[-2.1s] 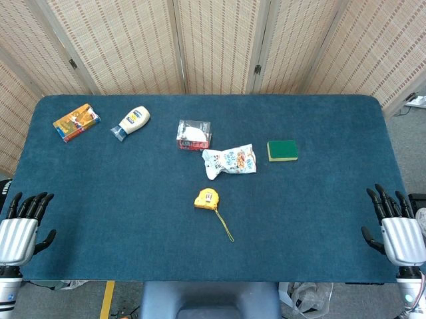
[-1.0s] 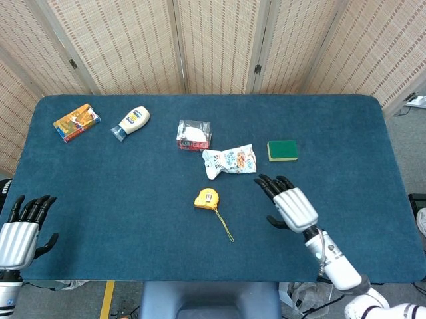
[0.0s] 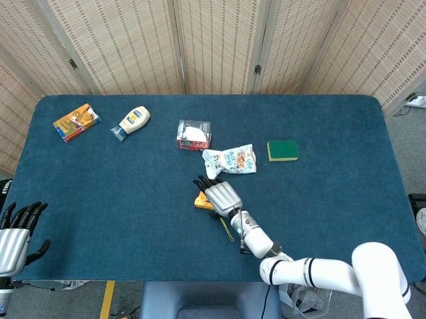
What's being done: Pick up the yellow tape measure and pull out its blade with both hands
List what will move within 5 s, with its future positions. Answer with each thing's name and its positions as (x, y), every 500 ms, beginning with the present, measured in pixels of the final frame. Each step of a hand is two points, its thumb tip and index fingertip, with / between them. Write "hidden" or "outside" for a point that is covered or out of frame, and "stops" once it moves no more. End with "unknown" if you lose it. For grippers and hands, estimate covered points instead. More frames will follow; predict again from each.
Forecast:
yellow tape measure: (207, 199) (207, 199) (207, 199) (207, 198) (217, 194) (224, 189) (210, 190) (199, 191) (193, 190) (190, 188) (185, 188)
left robot hand: (49, 241)/(47, 204) (46, 243)/(44, 207) (46, 243)/(44, 207) (52, 239)/(51, 204) (85, 216)/(90, 184) (129, 198)/(137, 171) (158, 196)/(159, 168) (171, 198)/(162, 168) (174, 198)/(165, 162) (177, 197)/(169, 161) (181, 197)/(174, 161)
right robot hand: (210, 213)/(194, 181) (208, 213)/(193, 183) (210, 211)/(197, 185) (212, 210)/(200, 186) (221, 206)/(210, 181) (229, 202)/(218, 175) (216, 203)/(206, 175) (204, 204)/(195, 176) (198, 203)/(191, 174) (194, 202)/(187, 174) (189, 201)/(183, 173)

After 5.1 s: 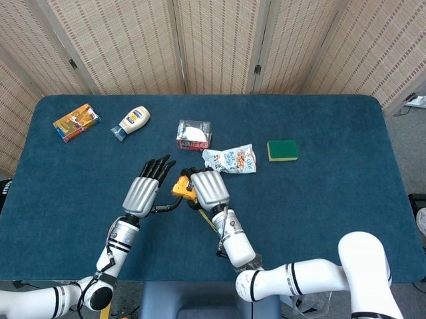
left robot hand: (182, 197)/(175, 161) (183, 198)/(177, 162) (180, 197)/(173, 161) (177, 195)/(170, 161) (176, 195)/(168, 161) (175, 194)/(167, 161) (174, 193)/(166, 161) (167, 186)/(163, 160) (160, 183)/(160, 160) (157, 182)/(161, 173) (156, 182)/(159, 180)

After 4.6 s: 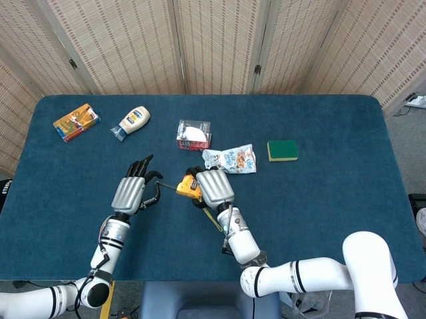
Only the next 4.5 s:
yellow tape measure: (190, 187) (190, 187) (191, 185) (192, 185) (197, 184) (205, 182) (219, 179) (239, 178) (267, 179) (290, 183)
left robot hand: (157, 182)/(162, 177) (156, 181)/(158, 181) (154, 180)/(155, 179) (154, 179)/(155, 179) (149, 178)/(150, 177) (144, 177)/(145, 176) (130, 175)/(130, 174) (112, 174)/(113, 173) (101, 175)/(101, 173) (94, 176)/(95, 174)
right robot hand: (192, 200)/(187, 172) (193, 199)/(187, 171) (194, 198)/(188, 171) (194, 198)/(189, 170) (199, 197)/(193, 169) (207, 194)/(201, 167) (222, 191)/(215, 164) (243, 191)/(235, 163) (270, 192)/(263, 163) (294, 196)/(288, 168)

